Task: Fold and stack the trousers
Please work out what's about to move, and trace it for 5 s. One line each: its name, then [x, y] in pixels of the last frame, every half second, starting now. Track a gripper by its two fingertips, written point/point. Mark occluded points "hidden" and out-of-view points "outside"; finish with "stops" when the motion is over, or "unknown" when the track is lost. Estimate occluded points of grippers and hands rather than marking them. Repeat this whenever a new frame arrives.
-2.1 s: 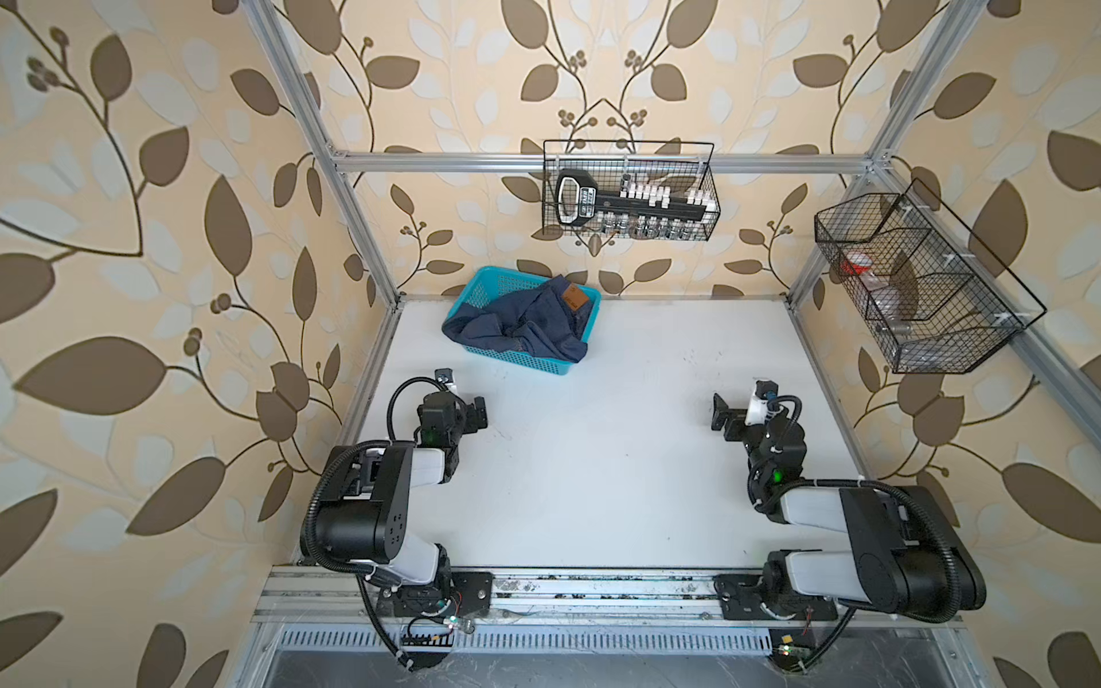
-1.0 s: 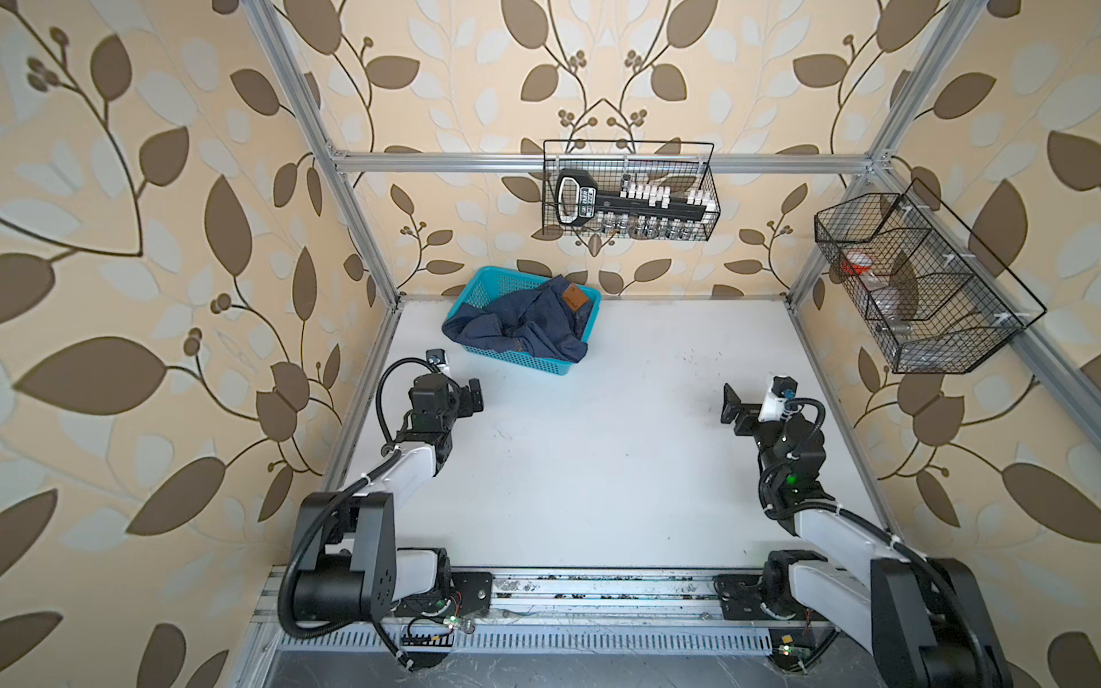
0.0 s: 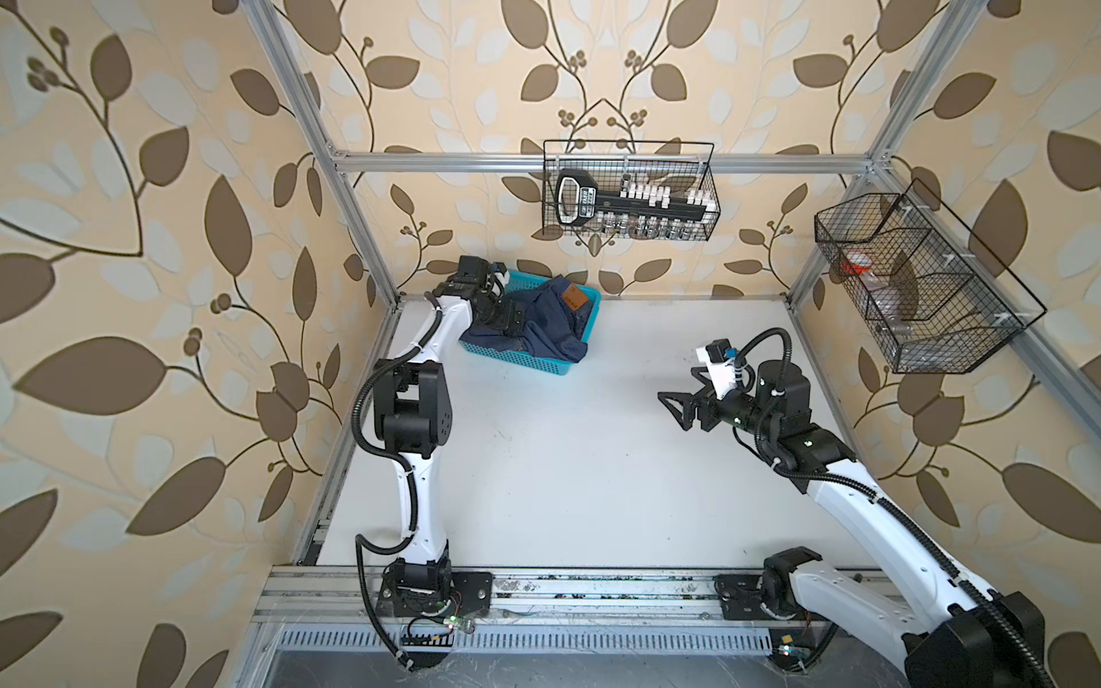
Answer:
dark blue jeans: [526, 322] [535, 322] [539, 322] [537, 318] [520, 304] [498, 301] [520, 372] [547, 448] [520, 422] stops
robot's left gripper: [493, 317]/[527, 320] [513, 325]/[544, 333] [524, 332]/[543, 338] [531, 327]/[532, 328] [511, 273]/[513, 274] [493, 251]/[495, 251] [511, 327]/[512, 327] [573, 416]/[574, 416] [491, 397]/[510, 387] [428, 404]/[471, 382] [423, 471]/[462, 441]
robot's right gripper: [659, 395]/[689, 373] [668, 395]/[698, 377] [668, 397]/[698, 382] [671, 387]/[701, 374] [672, 371]/[702, 362] [670, 372]/[698, 363] [662, 377]/[688, 368] [667, 399]/[694, 392] [634, 455]/[660, 435] [573, 486]/[597, 455] [539, 462]/[563, 435]

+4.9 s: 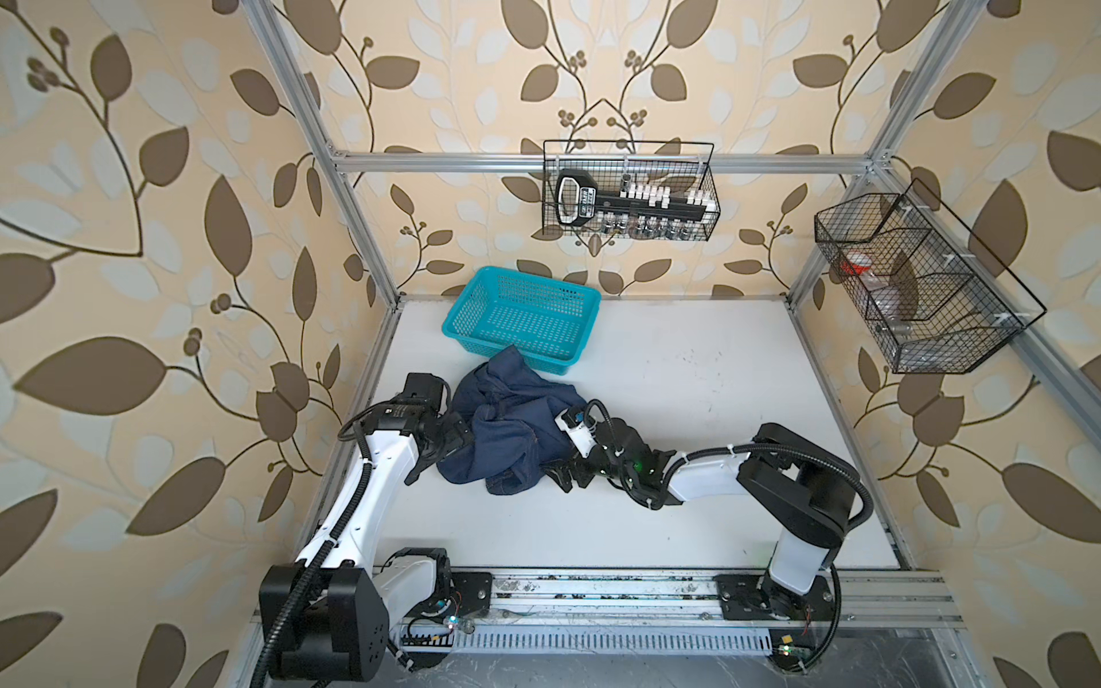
dark blue jeans: [511, 423] [515, 422] [519, 421] [523, 420] [520, 420] [553, 425] [586, 449] [576, 452] [571, 452] [570, 451] [579, 443]
robot's left gripper: [420, 467]/[461, 439] [455, 454]/[472, 440] [482, 402]/[483, 401] [477, 422]/[478, 421] [478, 425]/[478, 425] [495, 392]/[496, 392] [509, 446]/[510, 445] [463, 454]/[495, 443] [459, 421]/[500, 417] [456, 426]/[498, 422] [454, 431]/[495, 424]
robot's right gripper: [542, 466]/[567, 438] [548, 450]/[553, 445] [600, 385]/[600, 385] [581, 448]/[595, 429] [563, 447]/[563, 446] [640, 363]/[640, 363] [610, 402]/[610, 402] [605, 421]/[622, 401] [629, 518]/[649, 497] [605, 534]/[614, 515] [624, 465]/[625, 464]

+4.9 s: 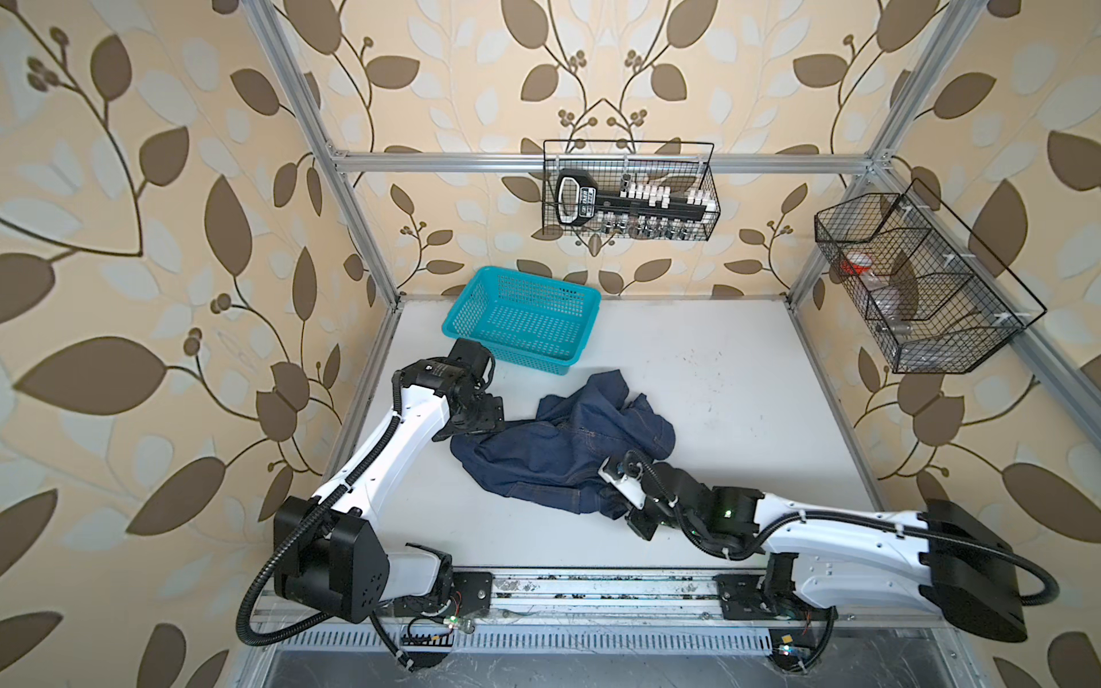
dark blue jeans: [566, 447] [614, 431] [630, 432] [633, 436] [625, 416] [611, 382] [608, 375] [614, 426] [610, 455] [604, 472] [601, 476]
robot's left gripper: [454, 431]/[496, 425] [463, 436]/[504, 427] [491, 477]/[530, 467] [514, 461]/[538, 445] [537, 449]/[537, 448] [499, 365]/[500, 364] [426, 309]/[427, 309] [461, 453]/[461, 453] [452, 475]/[453, 475] [425, 451]/[455, 438] [484, 442]/[515, 434]
robot's right gripper: [613, 498]/[614, 497] [712, 382]/[713, 382] [738, 398]/[739, 398] [732, 416]/[733, 415] [736, 417]/[736, 416] [746, 372]/[746, 371] [756, 309]/[757, 309] [743, 435]/[743, 435] [716, 510]/[716, 508] [716, 504]/[714, 469] [696, 417]/[726, 402]

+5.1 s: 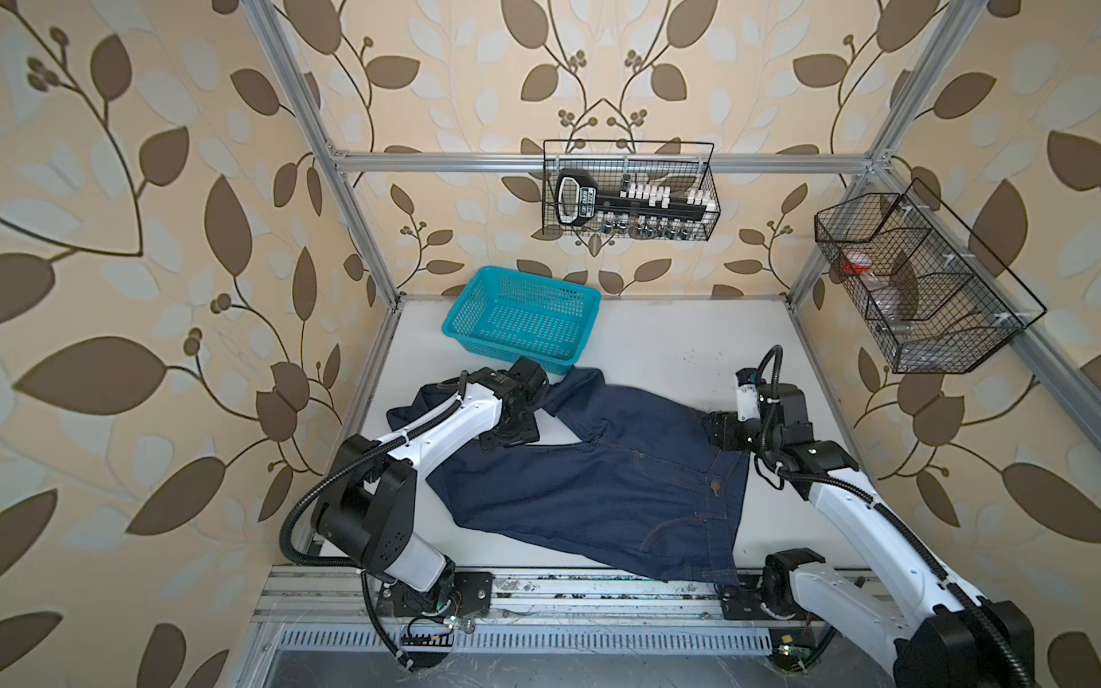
dark blue jeans: [600, 476] [600, 476] [602, 472] [613, 453] [614, 450] stops
robot's left gripper: [494, 444]/[524, 436] [483, 492]/[513, 483] [486, 477]/[518, 467] [502, 420]/[536, 421] [488, 397]/[517, 410] [479, 405]/[493, 411] [469, 397]/[469, 397] [427, 370]/[428, 370] [456, 375]/[457, 376] [465, 380]/[466, 380] [455, 371]/[471, 376]
robot's right gripper: [701, 420]/[732, 419] [724, 431]/[750, 447] [727, 426]/[729, 426] [731, 372]/[731, 372] [736, 387]/[736, 387] [735, 388]/[735, 388] [746, 385]/[746, 384] [794, 381]/[795, 381] [781, 382]/[782, 382] [760, 394]/[763, 393] [752, 381]/[770, 378]

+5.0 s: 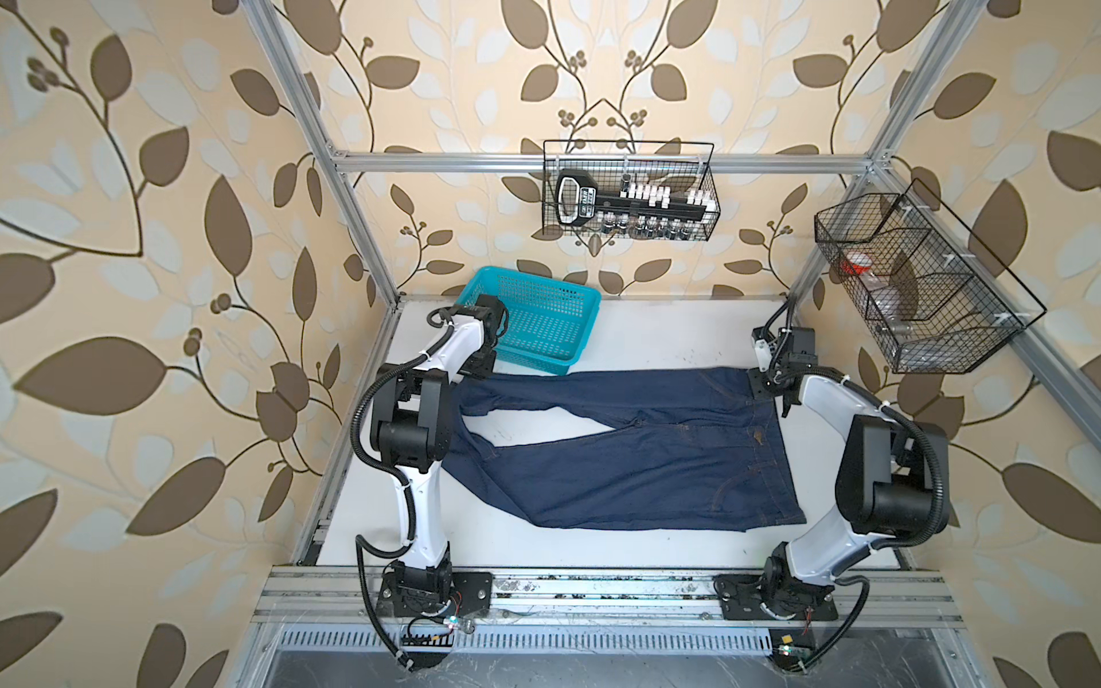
dark blue jeans: [619, 445] [618, 445] [617, 445] [616, 445] [615, 444] [614, 444] [614, 444] [617, 444] [637, 445] [664, 448] [671, 449]
robot's left gripper: [455, 371]/[471, 376] [447, 391]/[476, 393] [436, 420]/[461, 418] [436, 407]/[437, 407] [408, 380]/[415, 381] [384, 367]/[411, 377] [385, 371]/[416, 379] [406, 384]/[445, 382] [412, 406]/[451, 399] [443, 442]/[474, 432] [454, 437]/[454, 436]
robot's right gripper: [752, 381]/[770, 378] [738, 364]/[761, 366] [645, 431]/[667, 428] [629, 475]/[650, 467] [643, 485]/[665, 479] [672, 442]/[696, 444] [668, 422]/[691, 424] [704, 424]/[727, 420] [752, 425]/[775, 423] [763, 418]/[789, 417] [730, 414]/[756, 413]

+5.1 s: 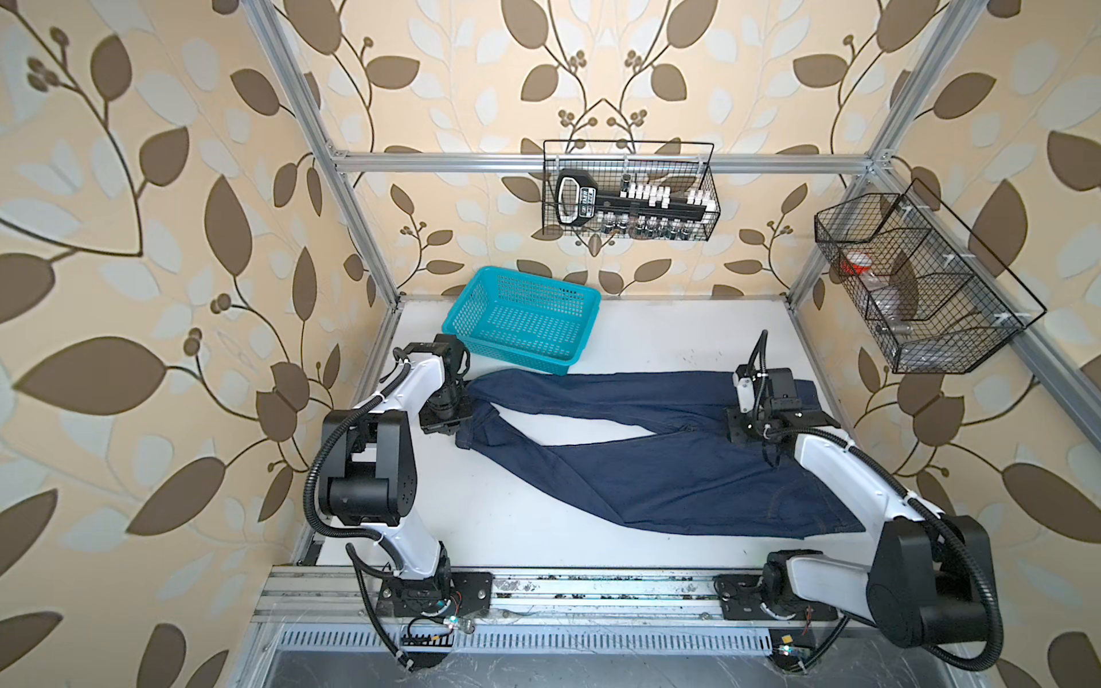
dark blue jeans: [671, 449] [671, 449] [669, 449] [655, 445] stops
robot's left gripper: [450, 432]/[450, 432] [447, 442]/[468, 436] [453, 427]/[454, 426] [401, 372]/[402, 372] [385, 375]/[402, 381] [411, 415]/[443, 409] [484, 425]/[509, 417] [498, 437]/[499, 437] [476, 443]/[488, 441] [501, 436]/[517, 428] [500, 437]/[501, 436]
robot's right gripper: [723, 423]/[748, 421] [689, 434]/[713, 431] [653, 443]/[675, 440] [618, 472]/[637, 464] [616, 499]/[633, 486] [612, 502]/[628, 484] [631, 444]/[652, 434] [645, 430]/[666, 425] [640, 429]/[661, 427] [626, 425]/[647, 422] [590, 436]/[608, 432]

